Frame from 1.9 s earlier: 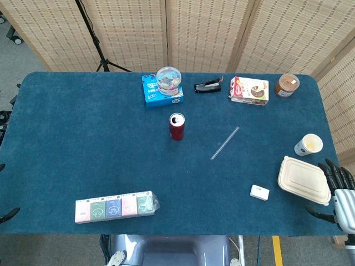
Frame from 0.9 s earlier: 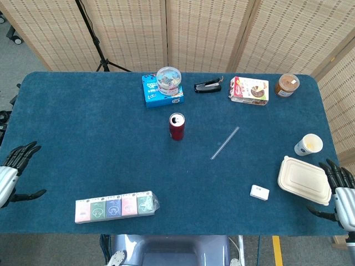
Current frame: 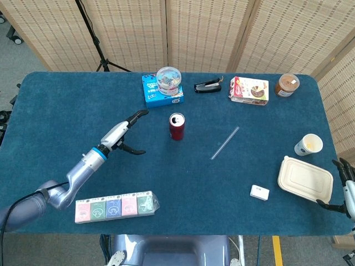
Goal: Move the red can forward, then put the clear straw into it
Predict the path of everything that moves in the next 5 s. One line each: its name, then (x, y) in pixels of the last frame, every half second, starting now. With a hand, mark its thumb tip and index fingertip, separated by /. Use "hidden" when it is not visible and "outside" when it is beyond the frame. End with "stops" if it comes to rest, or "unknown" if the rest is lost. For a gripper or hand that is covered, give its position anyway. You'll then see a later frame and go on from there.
red can: (177, 127) (177, 127) (177, 127) (177, 127) (177, 127) (179, 125) (180, 128) (184, 141) (184, 161) (185, 173) (184, 174)
left robot hand: (145, 151)/(149, 112) (162, 145)/(164, 108) (171, 142)/(172, 106) (175, 142)/(177, 109) (174, 134)/(179, 112) (174, 131)/(179, 112) (175, 133)/(181, 116) (176, 146)/(185, 129) (175, 165)/(185, 151) (176, 176)/(186, 162) (176, 177)/(186, 163)
right robot hand: (317, 200)/(332, 160) (317, 198)/(334, 158) (319, 197)/(338, 157) (323, 196)/(343, 156) stops

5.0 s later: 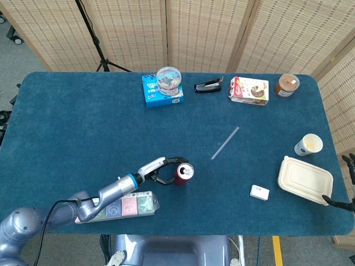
left robot hand: (176, 177)/(186, 163) (173, 182)/(186, 161) (165, 175)/(177, 151) (141, 161)/(149, 129) (81, 152)/(79, 117) (45, 161)/(37, 126) (47, 160)/(40, 126) (49, 161)/(43, 127) (49, 161)/(43, 127) (49, 162)/(44, 127) (51, 163)/(46, 129)
right robot hand: (322, 195)/(342, 156) (322, 195)/(341, 156) (320, 196)/(339, 156) (316, 195)/(332, 155) (306, 182)/(312, 139) (271, 158)/(266, 118) (245, 149)/(236, 113) (221, 144)/(208, 110) (210, 148)/(195, 118) (210, 152)/(192, 123) (218, 157)/(199, 129)

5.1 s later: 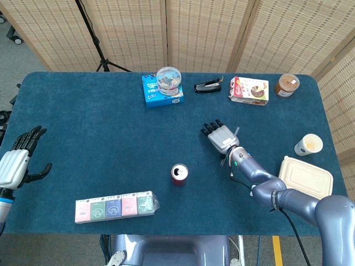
clear straw: (230, 147) (234, 147) (234, 147) (234, 147) (234, 147) (234, 147) (234, 147) (229, 149) (210, 154) (203, 157) (202, 157)
left robot hand: (51, 163)/(47, 129) (54, 165)/(52, 132) (55, 166)/(52, 132) (55, 166)/(53, 133) (55, 167)/(53, 133) (55, 166)/(53, 133) (56, 166)/(53, 133) (56, 167)/(55, 133) stops
right robot hand: (220, 157)/(201, 130) (234, 160)/(212, 132) (252, 136)/(236, 104) (251, 135)/(241, 102) (252, 136)/(244, 103) (251, 137)/(244, 105) (244, 138)/(238, 107) (232, 140)/(221, 108) (215, 146)/(200, 115) (203, 152)/(191, 119) (199, 160)/(186, 128)

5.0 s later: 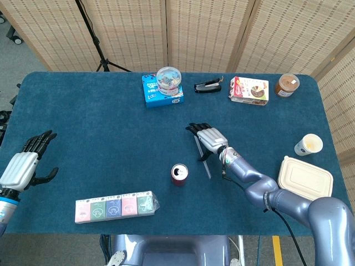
clear straw: (202, 157) (202, 157) (202, 157) (203, 157) (203, 157) (212, 153) (225, 147) (229, 145) (234, 142) stops
right robot hand: (199, 160)/(186, 128) (202, 167)/(187, 136) (205, 172)/(190, 141) (203, 172)/(188, 141) (203, 171)/(189, 144) (216, 169)/(200, 139) (227, 164)/(210, 136) (235, 160)/(216, 131) (239, 157)/(222, 128) (233, 151)/(224, 121) (230, 142)/(228, 121)

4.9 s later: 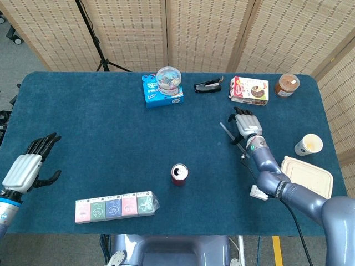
clear straw: (235, 140) (235, 140) (235, 140) (235, 140) (235, 140) (235, 140) (239, 137) (233, 133) (232, 127) (237, 130) (235, 133)
left robot hand: (60, 170)/(61, 136) (58, 170)/(59, 136) (58, 170)/(58, 135) (57, 169)/(57, 135) (57, 169)/(57, 135) (57, 169)/(57, 135) (58, 169)/(58, 135) (58, 170)/(58, 136) (57, 171)/(58, 136) (45, 167)/(42, 132) (43, 165)/(37, 129)
right robot hand: (231, 143)/(229, 121) (225, 139)/(227, 120) (221, 137)/(224, 122) (222, 136)/(224, 125) (222, 135)/(225, 126) (224, 135)/(225, 129) (224, 135)/(226, 130) (220, 133)/(221, 129) (221, 128)/(222, 124) (229, 127)/(231, 122) (227, 130)/(229, 124)

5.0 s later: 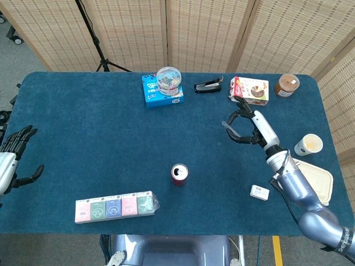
clear straw: (235, 133) (214, 142) (200, 148) (186, 155) (174, 159) (168, 160) (165, 163) stops
left robot hand: (43, 165)/(37, 129) (38, 162)/(30, 126) (35, 160)/(27, 123) (33, 159)/(23, 122) (31, 159)/(21, 122) stops
right robot hand: (227, 130)/(229, 124) (209, 140)/(210, 133) (196, 145)/(198, 138) (182, 152)/(184, 145) (170, 156)/(171, 150) (163, 157)/(164, 151) (158, 159)/(159, 153) (155, 161)/(156, 154) (155, 161)/(156, 155) (157, 160)/(158, 154) (158, 160)/(160, 154)

